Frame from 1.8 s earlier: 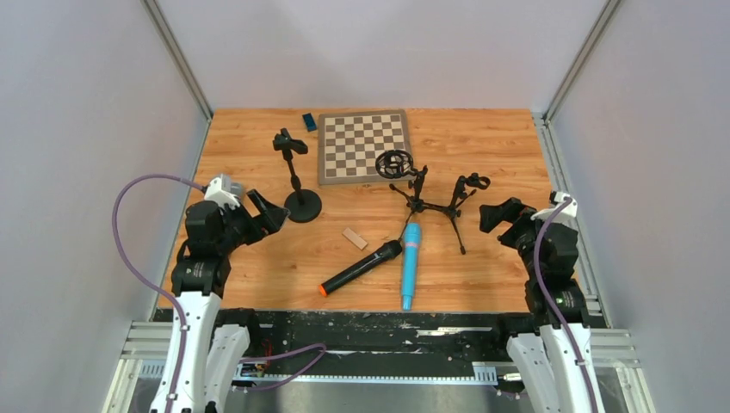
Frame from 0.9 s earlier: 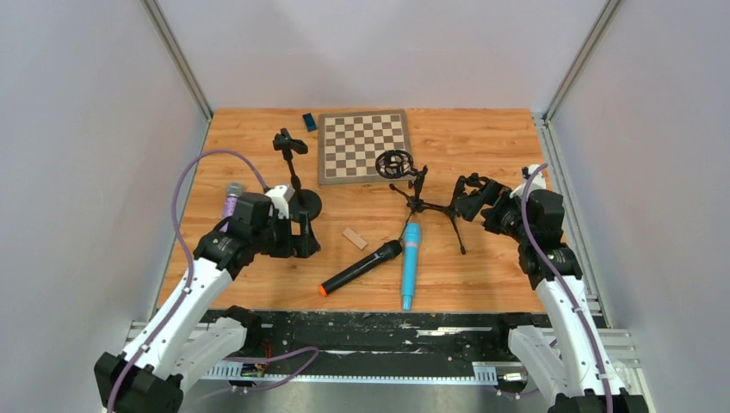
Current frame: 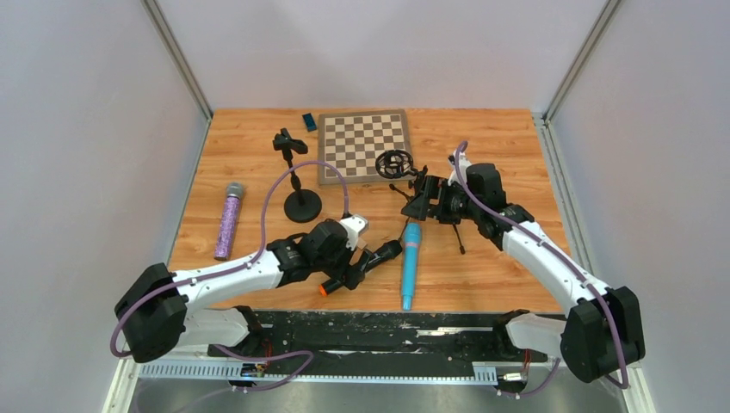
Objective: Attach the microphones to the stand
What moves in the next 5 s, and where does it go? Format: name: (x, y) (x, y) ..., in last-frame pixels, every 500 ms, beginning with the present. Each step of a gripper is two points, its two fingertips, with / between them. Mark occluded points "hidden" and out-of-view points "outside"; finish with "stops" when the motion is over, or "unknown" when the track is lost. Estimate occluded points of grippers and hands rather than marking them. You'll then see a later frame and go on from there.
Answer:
black microphone with orange end: (360, 268) (360, 268) (356, 267) (359, 258) (359, 242) (357, 232) (359, 230) (361, 233) (362, 234) (364, 233) (354, 224)
robot's left gripper: (339, 259)/(363, 277) (341, 265)/(359, 282) (353, 266)/(361, 274) (349, 260)/(359, 267) (356, 243)/(366, 247) (355, 238)/(363, 240) (361, 236)/(367, 240) (362, 236)/(367, 240) (356, 241)/(372, 253) (371, 259)/(376, 265) (367, 250)/(372, 256)
robot's right gripper: (403, 210)/(427, 213) (402, 208)/(426, 209) (404, 206)/(429, 206) (403, 203)/(427, 202) (398, 203)/(420, 200) (368, 217)/(385, 212) (348, 218)/(356, 215) (349, 216)/(351, 214) (349, 220)/(353, 217) (349, 220)/(352, 216) (347, 217)/(358, 208)

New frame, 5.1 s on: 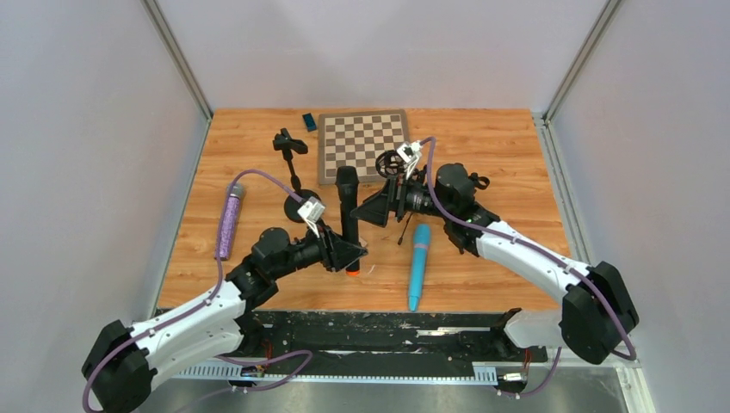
black microphone with orange end: (350, 220) (340, 217) (350, 224) (352, 225) (351, 225) (354, 221) (363, 215) (374, 208) (390, 204) (398, 202) (400, 203)
robot's left gripper: (360, 244)/(367, 248) (348, 238)/(355, 243) (362, 250)/(367, 256) (364, 249)/(369, 257) (363, 248)/(368, 255) (364, 247)/(368, 253) (352, 238)/(366, 251) (343, 233)/(358, 245) (335, 237)/(357, 244) (325, 243)/(349, 243) (318, 237)/(346, 237)
robot's right gripper: (351, 211)/(363, 202) (359, 212)/(369, 201) (354, 217)/(358, 205) (345, 220)/(345, 215) (341, 227)/(341, 218) (340, 224)/(340, 219) (343, 221)/(345, 217) (365, 204)/(370, 200) (379, 200)/(384, 195) (387, 203)/(393, 196) (388, 202)/(394, 196)

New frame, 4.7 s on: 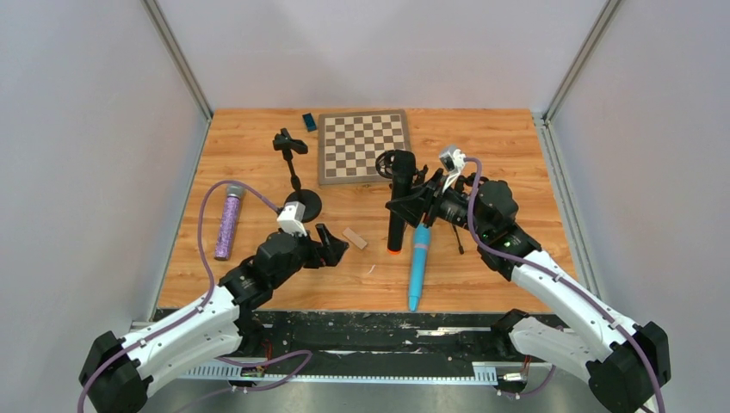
black microphone with orange end: (399, 202) (401, 205) (403, 207) (403, 210) (404, 211) (405, 212) stops
robot's left gripper: (321, 243)/(347, 242) (318, 229)/(349, 230) (303, 220)/(333, 222) (274, 185)/(307, 188) (254, 146)/(288, 143) (265, 131)/(292, 125) (273, 135)/(298, 128) (283, 133)/(301, 128) (287, 133)/(298, 130) (291, 135)/(299, 132) (290, 142)/(298, 139)
robot's right gripper: (388, 202)/(394, 195) (389, 203)/(395, 197) (391, 205)/(397, 200) (392, 209)/(398, 204) (393, 210)/(400, 205) (393, 210)/(400, 206) stops

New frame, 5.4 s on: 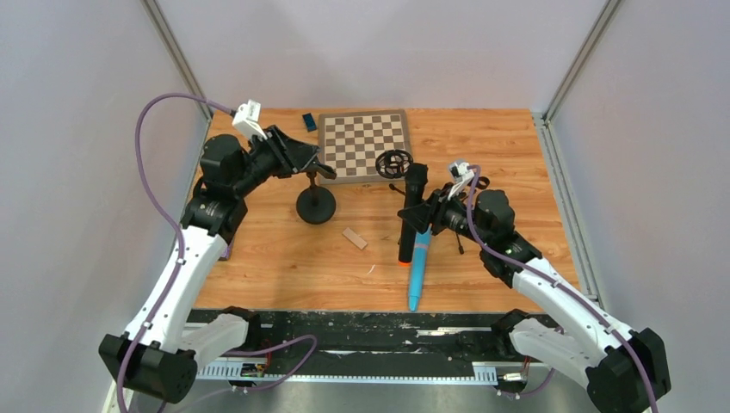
black microphone with orange end: (411, 214) (436, 198) (449, 194) stops
black round-base microphone stand: (315, 194) (361, 228) (392, 241) (380, 237) (375, 235) (375, 235) (376, 234) (377, 234) (374, 228) (370, 222) (369, 219)
robot's left gripper: (311, 148)/(319, 147) (364, 180)/(371, 180) (399, 197)/(407, 197) (383, 193)/(390, 193) (372, 189)/(380, 188) (392, 195)/(399, 196) (395, 193)/(402, 194) (385, 186)/(391, 185) (365, 180)/(371, 178) (357, 170)/(363, 166) (346, 181)/(362, 167)
robot's right gripper: (400, 211)/(407, 207) (424, 195)/(432, 192) (438, 190)/(447, 188) stops

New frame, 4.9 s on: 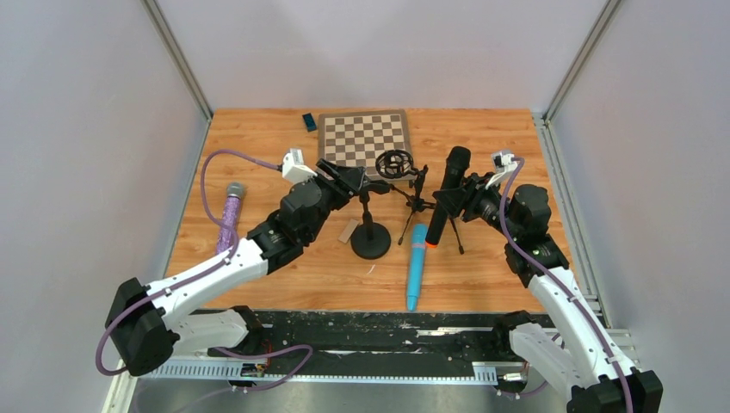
robot's left gripper: (349, 178)/(362, 166) (326, 187)/(347, 174) (320, 182)/(348, 182) (328, 193)/(358, 208) (345, 197)/(366, 222) (348, 184)/(362, 211) (351, 170)/(364, 201) (358, 162)/(370, 191) (364, 165)/(373, 188) (365, 176)/(368, 184) (364, 186)/(367, 197)

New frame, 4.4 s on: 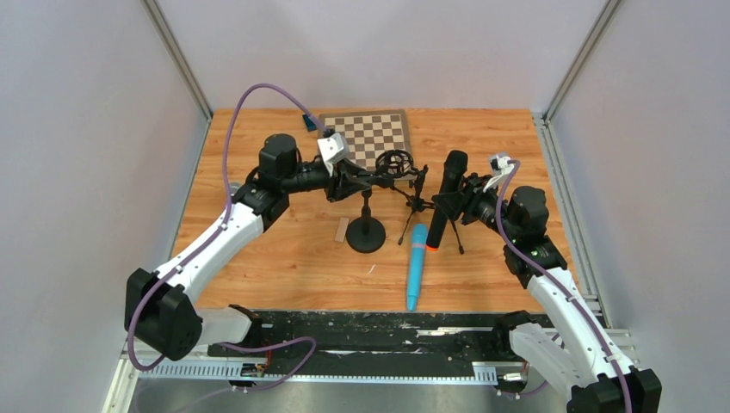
black microphone with orange end: (445, 200) (444, 192) (442, 185) (441, 177) (437, 167) stops
black round-base microphone stand: (366, 216) (368, 221) (369, 226) stops
robot's left gripper: (365, 174)/(369, 184) (364, 185)/(367, 195) (366, 190)/(368, 203) (367, 190)/(369, 203) (365, 188)/(368, 201) (365, 186)/(368, 203) (363, 180)/(369, 213) (367, 179)/(373, 211) (373, 178)/(378, 210) (372, 187)/(375, 200) (369, 191)/(371, 200)
robot's right gripper: (435, 196)/(443, 193) (435, 196)/(443, 193) (433, 189)/(441, 186) (431, 175)/(439, 170) (426, 167)/(433, 159) stops

